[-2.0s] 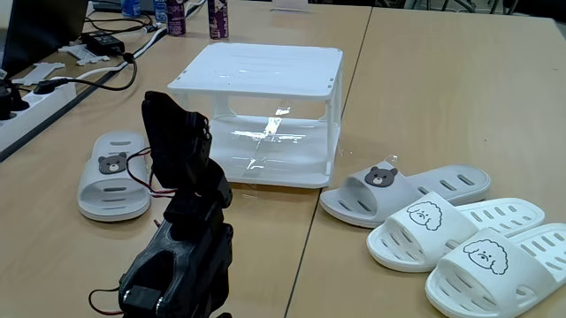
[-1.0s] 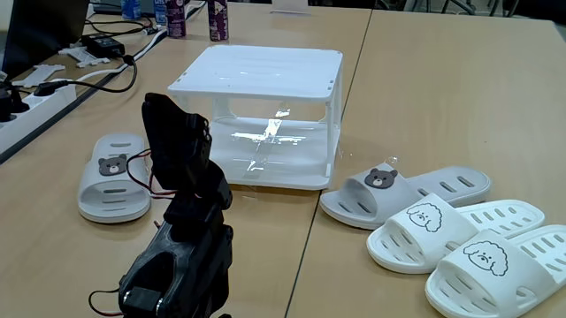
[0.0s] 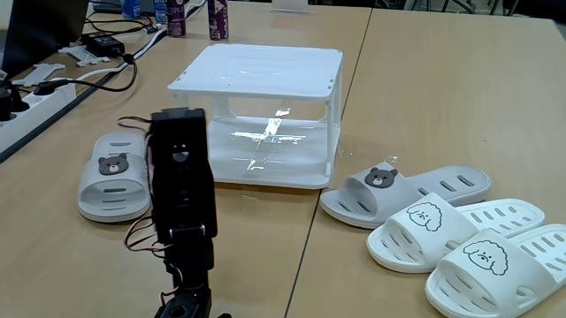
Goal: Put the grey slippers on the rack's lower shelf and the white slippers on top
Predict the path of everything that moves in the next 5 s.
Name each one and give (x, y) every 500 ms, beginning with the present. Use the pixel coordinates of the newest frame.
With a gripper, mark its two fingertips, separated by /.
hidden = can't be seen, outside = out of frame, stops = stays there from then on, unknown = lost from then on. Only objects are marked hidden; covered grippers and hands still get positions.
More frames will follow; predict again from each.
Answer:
grey bear slipper: (115, 178) (115, 178) (115, 178) (114, 176) (107, 161) (72, 89) (96, 117) (157, 150) (200, 155) (213, 150) (219, 147)
gripper: (169, 154)/(169, 154) (89, 169)/(87, 181) (111, 165)/(110, 184) (110, 157)/(109, 176) (108, 152)/(108, 153) (65, 68)/(65, 70) (111, 50)/(111, 51) (163, 132)/(163, 133) (191, 132)/(191, 133) (210, 114)/(210, 115) (222, 108)/(221, 109)

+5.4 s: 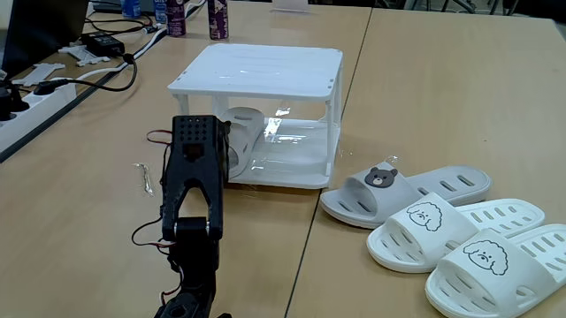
grey bear slipper: (403, 193) (403, 193) (403, 193) (403, 193) (403, 193) (404, 193) (405, 186) (391, 160) (315, 157) (249, 162) (248, 153)
gripper: (217, 122)/(213, 142) (213, 122)/(208, 144) (252, 148)/(252, 148) (335, 159)/(332, 169) (358, 162)/(353, 179) (389, 162)/(384, 178) (399, 162)/(399, 163) (381, 116)/(381, 116) (296, 125)/(296, 126) (241, 131)/(241, 132) (242, 121)/(242, 121)

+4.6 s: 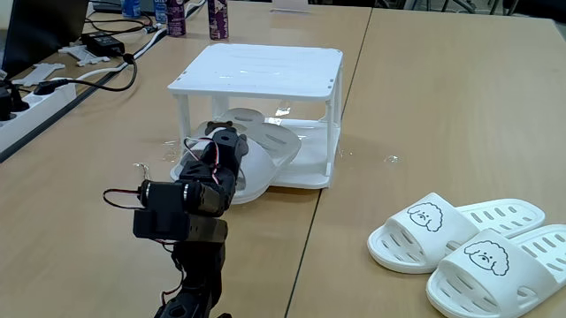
grey bear slipper: (237, 163) (250, 150) (274, 144) (281, 145) (284, 147) (284, 150) (283, 153) stops
gripper: (235, 132)/(235, 132) (243, 117)/(243, 118) (262, 114)/(262, 114) (277, 116)/(276, 116) (282, 115)/(282, 115) (282, 127)/(278, 143) (281, 122)/(274, 148) (275, 129)/(268, 156) (312, 108)/(312, 109) (315, 165)/(315, 165) (375, 214)/(371, 225)

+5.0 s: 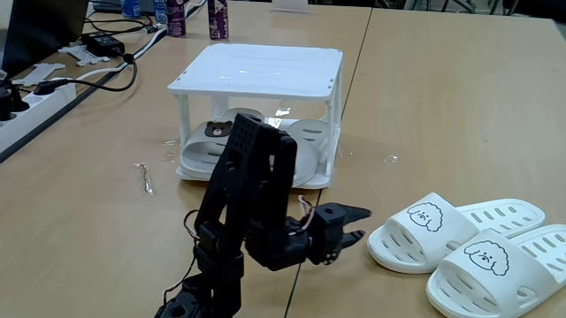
white dog slipper: (453, 232) (453, 232) (465, 227) (492, 183) (475, 67) (294, 4) (156, 19) (187, 22) (212, 51) (219, 55) (219, 56)
gripper: (375, 214)/(371, 225) (411, 204)/(406, 223) (459, 199)/(453, 218) (488, 165)/(488, 165) (477, 20)/(477, 21) outside outside outside (224, 23)/(223, 23) (227, 29)/(223, 53) (226, 21)/(221, 46)

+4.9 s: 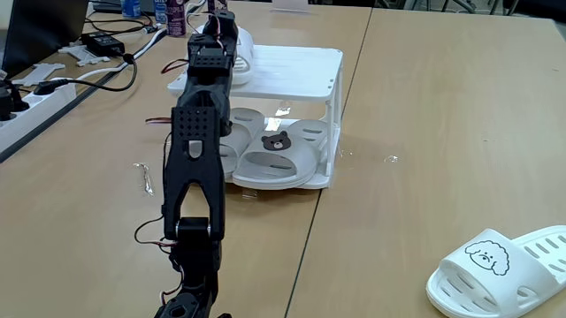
white dog slipper: (506, 270) (506, 270) (506, 270) (506, 270) (506, 270) (506, 270) (506, 270) (524, 270) (476, 183) (412, 74) (333, 7)
gripper: (227, 18)/(222, 43) (223, 24)/(218, 51) outside (285, 112)/(285, 112) (396, 237)/(396, 237) (460, 255)/(457, 268) (497, 252)/(491, 272) (522, 244)/(516, 261) (556, 194)/(555, 195) (507, 22)/(507, 24) outside

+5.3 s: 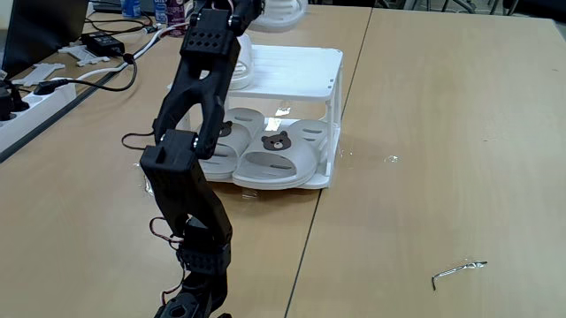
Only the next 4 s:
white dog slipper: (273, 4) (287, 18) (294, 59) (290, 61) stops
gripper: outside outside (299, 33)/(299, 34) (287, 39)/(282, 61) (279, 38)/(274, 61) outside (212, 41)/(212, 41) (167, 76)/(167, 75) (157, 91)/(157, 90)

